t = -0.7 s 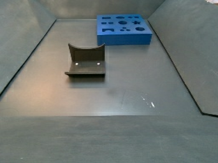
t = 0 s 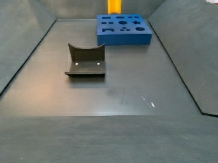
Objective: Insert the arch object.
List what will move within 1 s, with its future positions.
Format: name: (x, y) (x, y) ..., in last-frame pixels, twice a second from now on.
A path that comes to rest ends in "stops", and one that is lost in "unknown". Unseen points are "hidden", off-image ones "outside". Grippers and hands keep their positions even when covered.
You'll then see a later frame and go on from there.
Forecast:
yellow arch block: (114, 1) (110, 12) (108, 16)

